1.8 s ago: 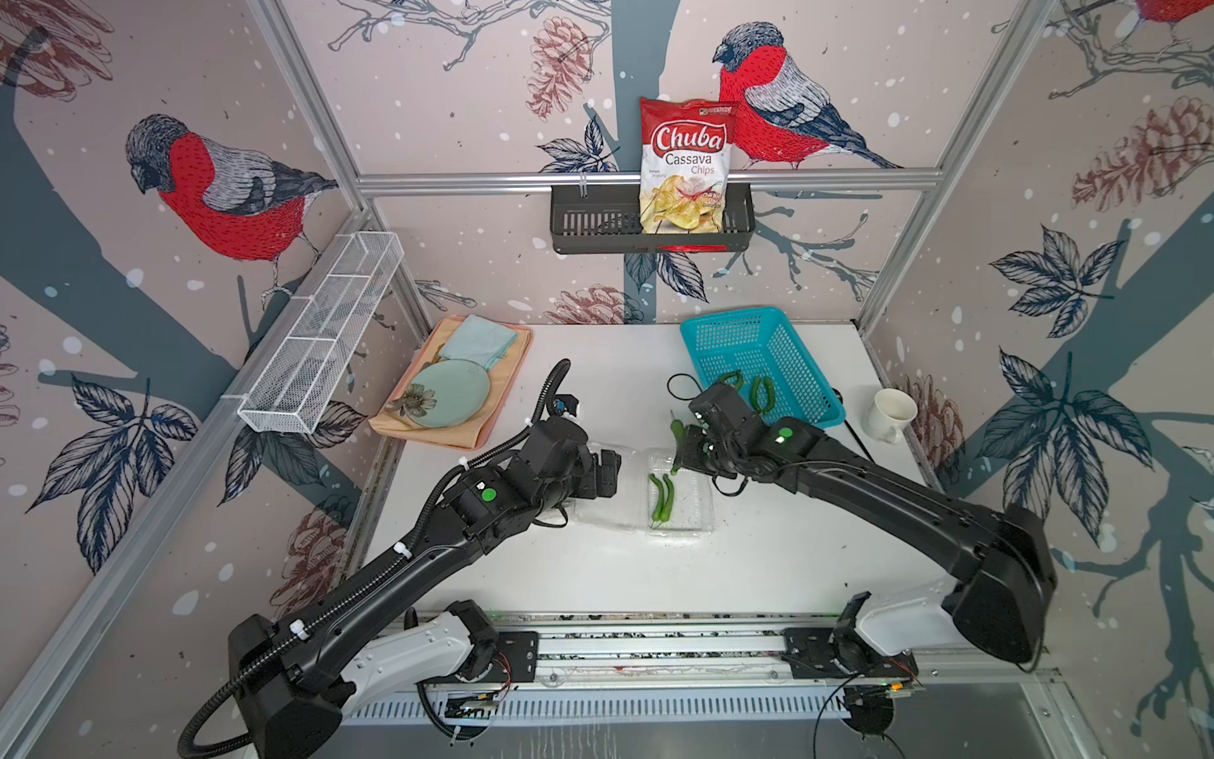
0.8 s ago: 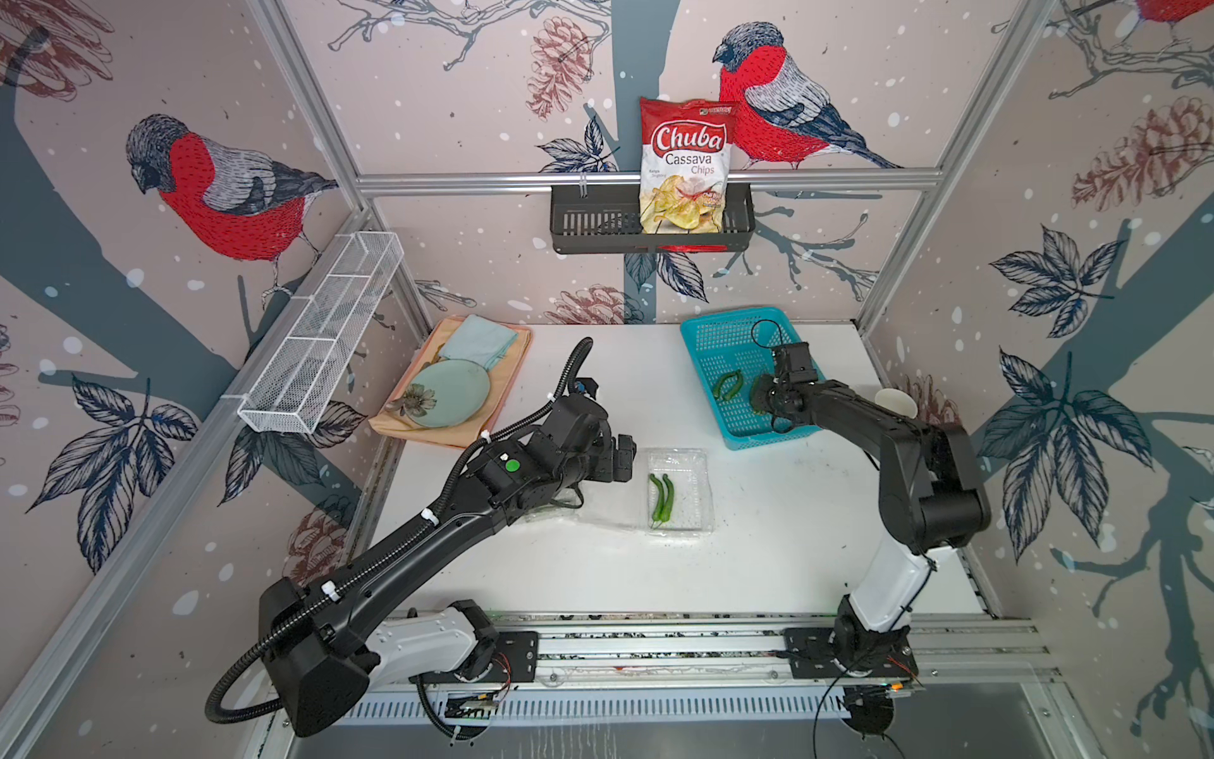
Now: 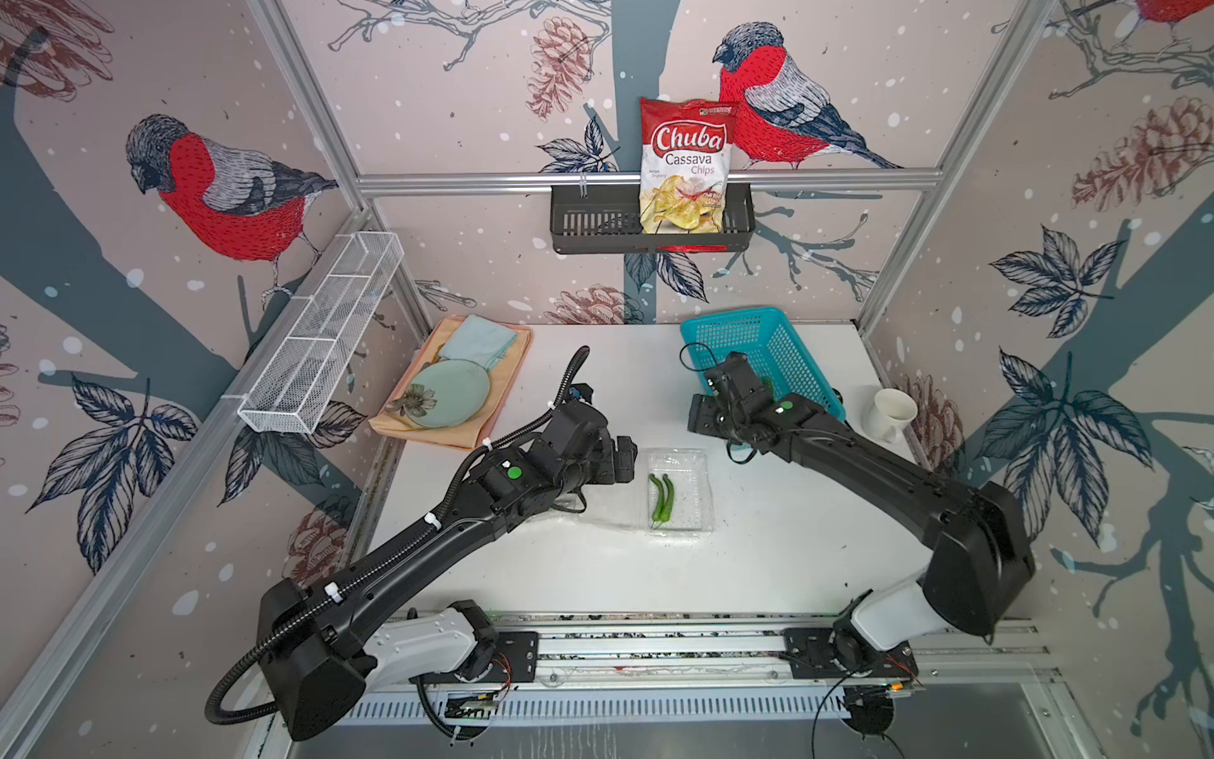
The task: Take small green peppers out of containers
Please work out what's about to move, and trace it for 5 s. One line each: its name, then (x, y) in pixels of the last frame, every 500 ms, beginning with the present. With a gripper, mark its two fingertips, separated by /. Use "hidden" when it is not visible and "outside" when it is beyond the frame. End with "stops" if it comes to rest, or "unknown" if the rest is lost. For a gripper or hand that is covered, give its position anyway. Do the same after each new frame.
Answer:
clear plastic clamshell container: (641, 491) (641, 491) (641, 491) (637, 495) (644, 497) (647, 497) (647, 497) (647, 497) (647, 497) (649, 495) (637, 426)
small green pepper: (658, 497) (658, 497) (658, 501) (653, 503) (699, 454) (744, 411) (763, 400) hidden (749, 400) (749, 400) hidden
small green pepper: (668, 497) (668, 497) (666, 501) (660, 503) (705, 455) (750, 413) (768, 400) hidden (755, 402) (755, 402) hidden
robot's left gripper: (586, 450)/(634, 450) (592, 445)/(639, 444) (575, 456)/(623, 455) (561, 461)/(609, 458) (560, 457)/(609, 454) (566, 446)/(616, 446) (569, 449)/(620, 451) (573, 453)/(623, 456) (576, 458)/(625, 460) (565, 459)/(615, 459) (550, 457)/(602, 455)
robot's right gripper: (692, 412)/(727, 419) (658, 484)/(692, 490) (654, 498)/(682, 501) (657, 493)/(666, 494) (677, 459)/(686, 461) (777, 395)/(786, 399) (753, 389)/(778, 397) (705, 389)/(745, 394) (701, 505)/(737, 512) (703, 513)/(710, 515) (692, 446)/(693, 446)

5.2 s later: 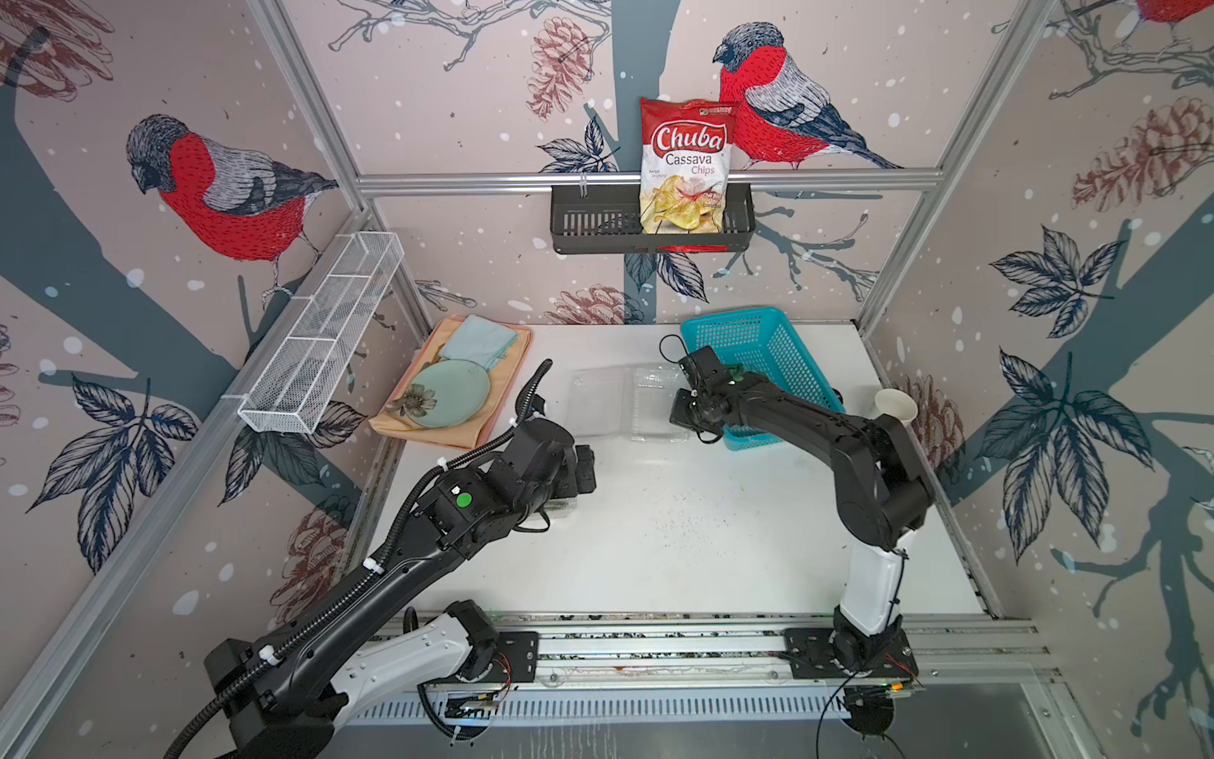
clear plastic clamshell container: (634, 402) (619, 384) (610, 382) stops
clear plastic clamshell container: (539, 486) (539, 486) (539, 486) (539, 486) (539, 486) (546, 484) (586, 480) (583, 482) (584, 483) (593, 487) (599, 486)
bunch of small green peppers: hidden (537, 491) (537, 491) (537, 491) (537, 491) (544, 490) (586, 486) (582, 486) (582, 487) (593, 493) (598, 491)
robot's left gripper: (537, 461)/(589, 455) (488, 469)/(537, 451) (477, 465)/(522, 444) (511, 488)/(547, 465) (492, 471)/(531, 448) (489, 480)/(530, 461) (543, 491)/(579, 475) (532, 456)/(577, 447) (565, 450)/(604, 445) (564, 475)/(602, 469) (560, 469)/(598, 464)
robot's right gripper: (680, 419)/(681, 419) (660, 391)/(679, 398) (633, 424)/(670, 430) (621, 464)/(657, 471) (602, 464)/(638, 470) (603, 477)/(639, 482) (622, 454)/(657, 462) (669, 474)/(703, 485) (636, 505)/(654, 513) (623, 503)/(634, 509) (645, 506)/(657, 514)

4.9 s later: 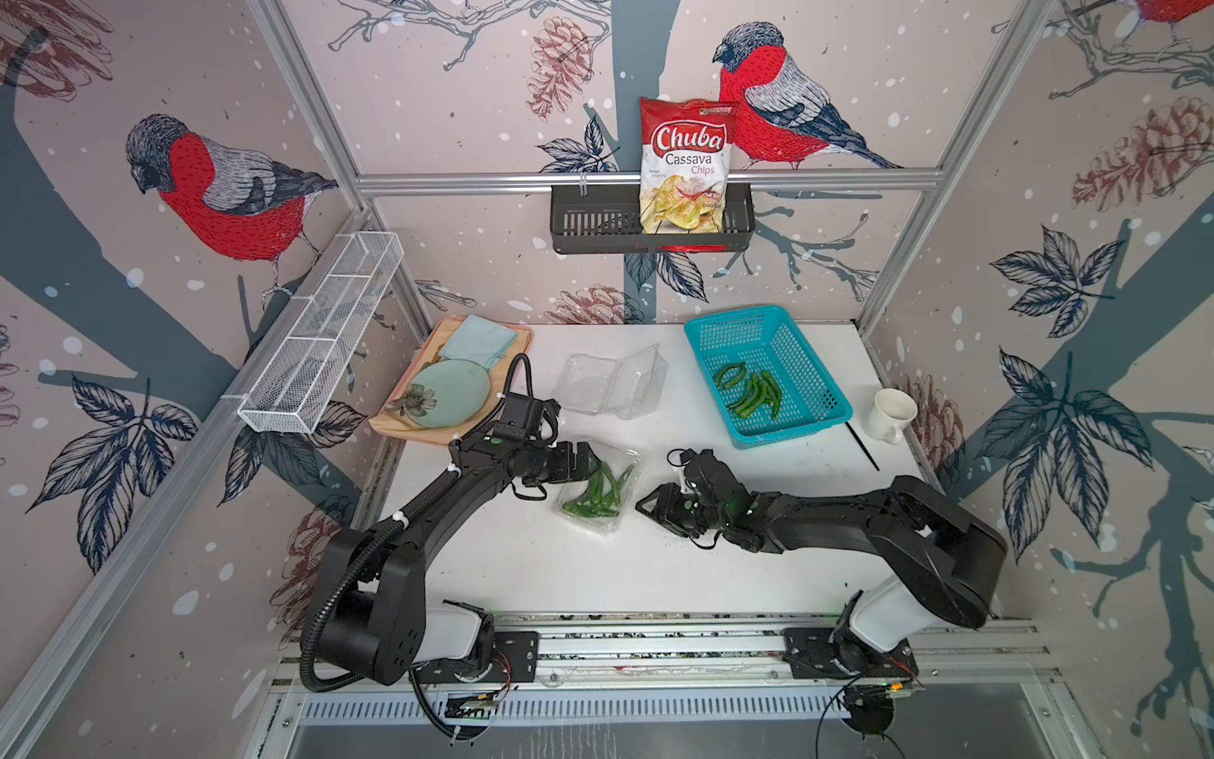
robot's right gripper: (637, 506)/(649, 514) (637, 490)/(647, 498) (621, 489)/(630, 495) (618, 491)/(635, 502) (624, 488)/(632, 493) (625, 493)/(636, 499) (635, 498)/(661, 510) (644, 495)/(668, 507) (636, 495)/(650, 502) (624, 495)/(648, 504) (637, 503)/(663, 513)

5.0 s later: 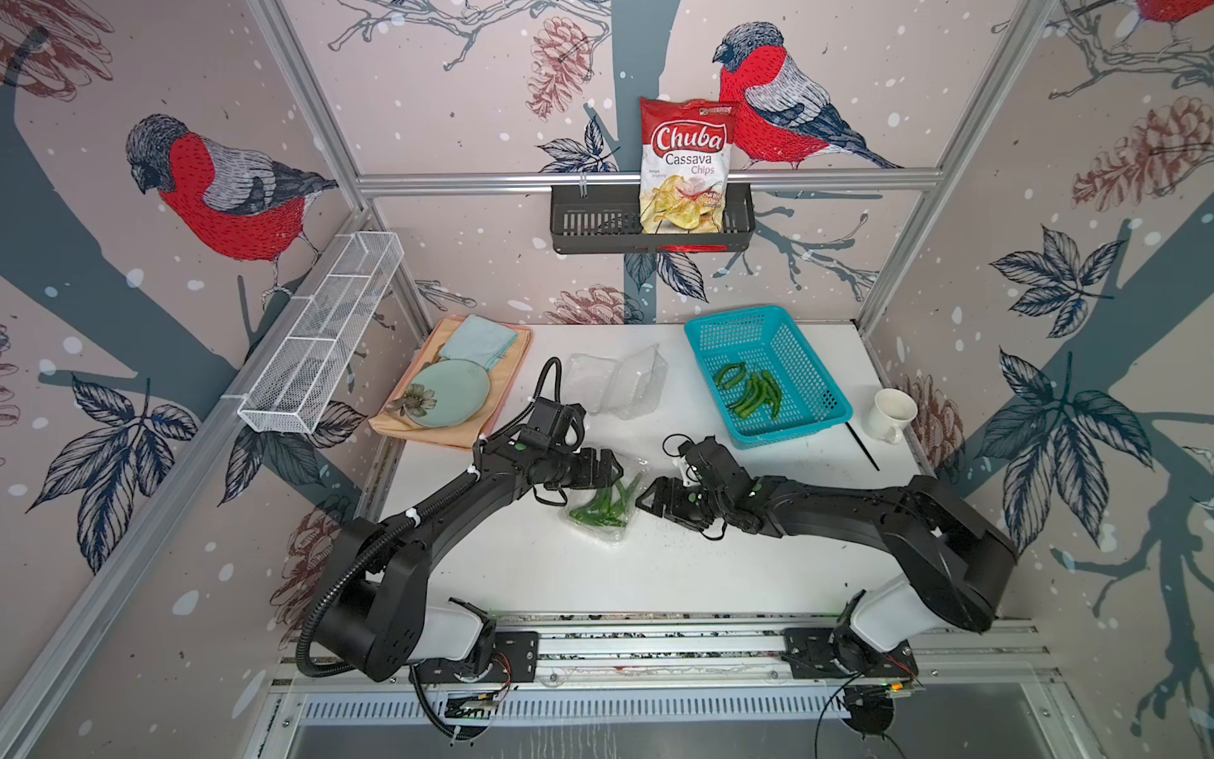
robot's left gripper: (582, 476)/(621, 473) (584, 476)/(623, 474) (587, 476)/(625, 474) (590, 475)/(628, 474) (585, 464)/(627, 467) (586, 470)/(631, 485) (591, 494)/(636, 512) (594, 507)/(639, 530) (579, 479)/(620, 496) (578, 488)/(628, 508) (589, 504)/(634, 527)
robot's right gripper: (637, 503)/(663, 513) (650, 489)/(669, 499) (642, 488)/(654, 493) (631, 497)/(650, 505) (641, 501)/(648, 504) (637, 498)/(637, 498) stops

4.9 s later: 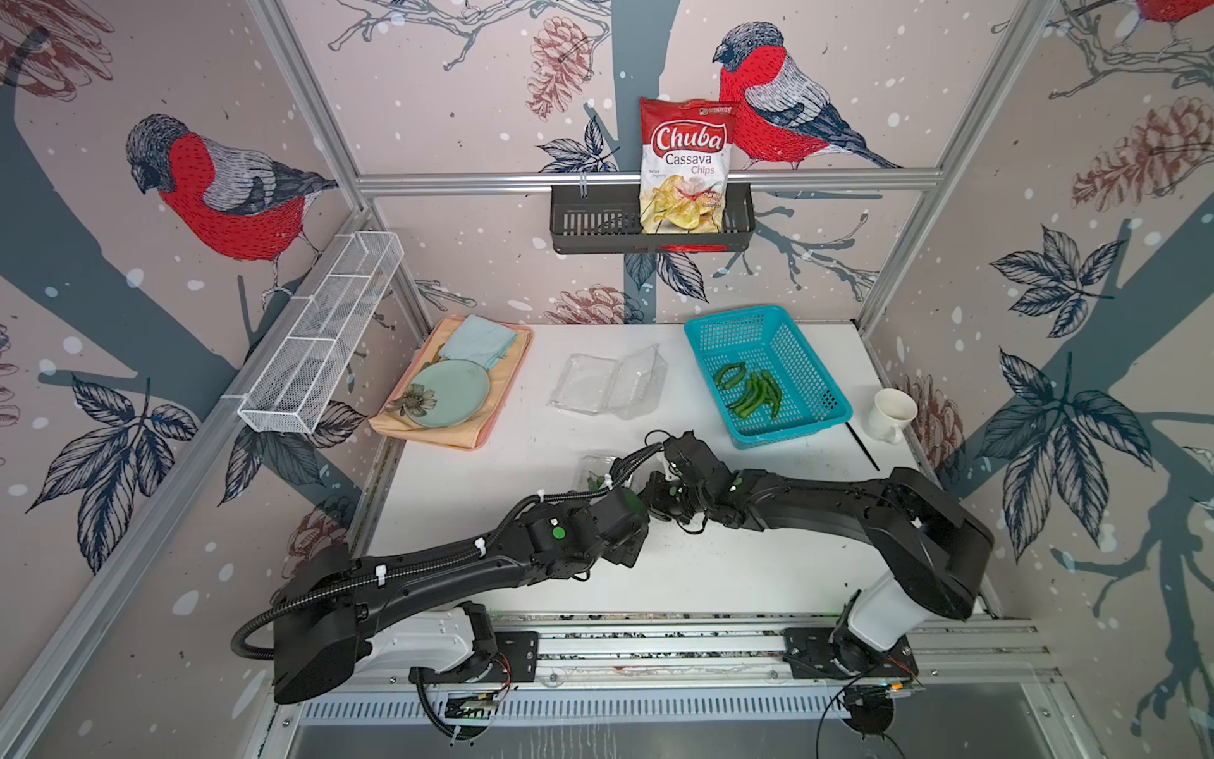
clear plastic clamshell container: (613, 503) (613, 505) (614, 508) (621, 510) (622, 516) (624, 520) (634, 507) (634, 500) (636, 499) (642, 514) (643, 515)
bunch of small green peppers: (611, 507) (611, 509) (612, 512) hidden (624, 529) (624, 531) hidden (634, 501) hidden hidden hidden
robot's left gripper: (589, 506)/(636, 529) (592, 494)/(637, 517) (595, 507)/(639, 528) (590, 502)/(632, 521) (580, 478)/(622, 497) (591, 484)/(639, 511) (614, 522)/(656, 555) (612, 499)/(650, 529) (600, 488)/(638, 515) (587, 480)/(627, 506) (593, 476)/(640, 505)
robot's right gripper: (632, 503)/(632, 503) (630, 505)/(631, 505) (635, 511)/(635, 511) (642, 515)/(642, 515) (649, 519)/(649, 519) (651, 520)/(651, 520) (654, 513)/(654, 513) (650, 510)/(650, 510) (655, 514)/(655, 514) (673, 520)/(673, 520) (676, 517)/(676, 517)

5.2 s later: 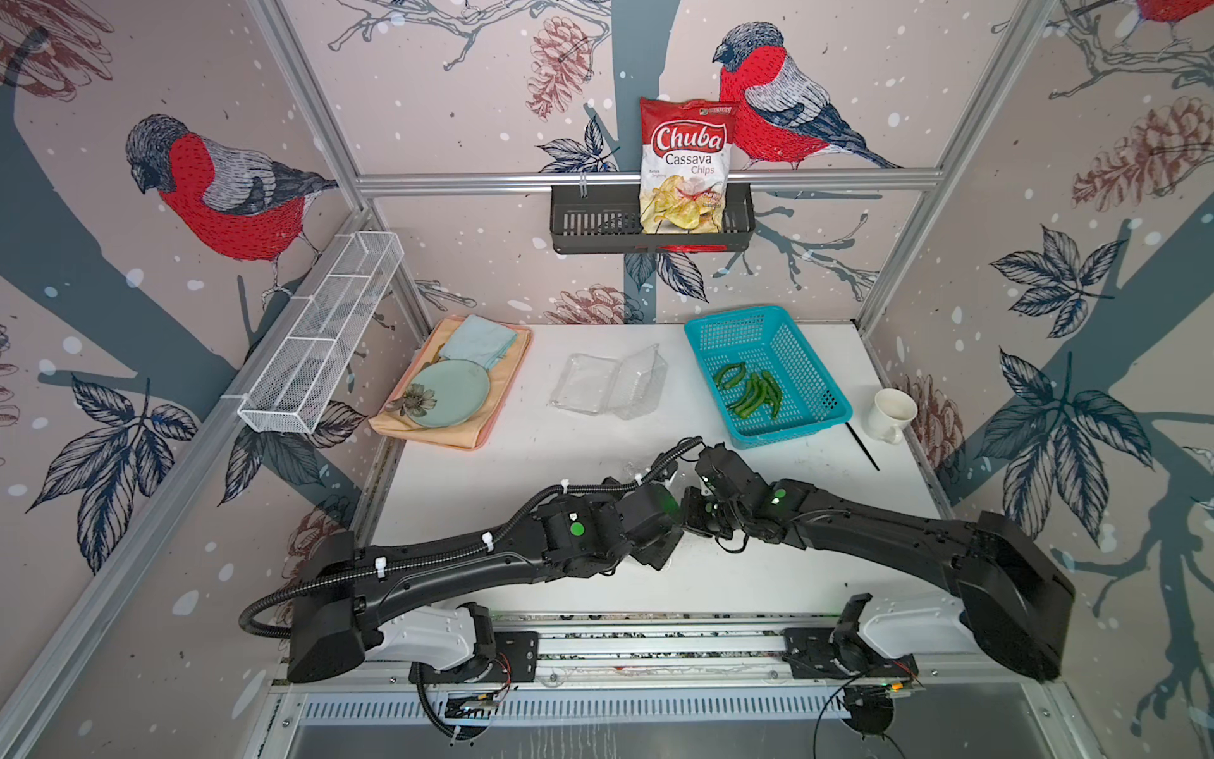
clear plastic clamshell container: (643, 514) (645, 505) (645, 504) (645, 502) (646, 502) (645, 509) (628, 507) (620, 499) stops
bunch of small green peppers: hidden hidden hidden hidden hidden (656, 529) (651, 518) (650, 510) (646, 510) (641, 507) (638, 503)
robot's left gripper: (626, 494)/(670, 528) (626, 501)/(665, 533) (613, 491)/(651, 519) (608, 488)/(645, 514) (601, 482)/(637, 506) (587, 467)/(629, 489) (539, 462)/(587, 471) (554, 462)/(603, 468) stops
robot's right gripper: (672, 518)/(672, 518) (663, 514)/(663, 514) (665, 517)/(665, 517) (668, 514)/(668, 514) (674, 515)/(674, 515) (679, 516)/(679, 516) (672, 501)/(684, 505) (666, 467)/(694, 473) (642, 507)/(669, 516) (635, 504)/(654, 506) (645, 500)/(649, 500)

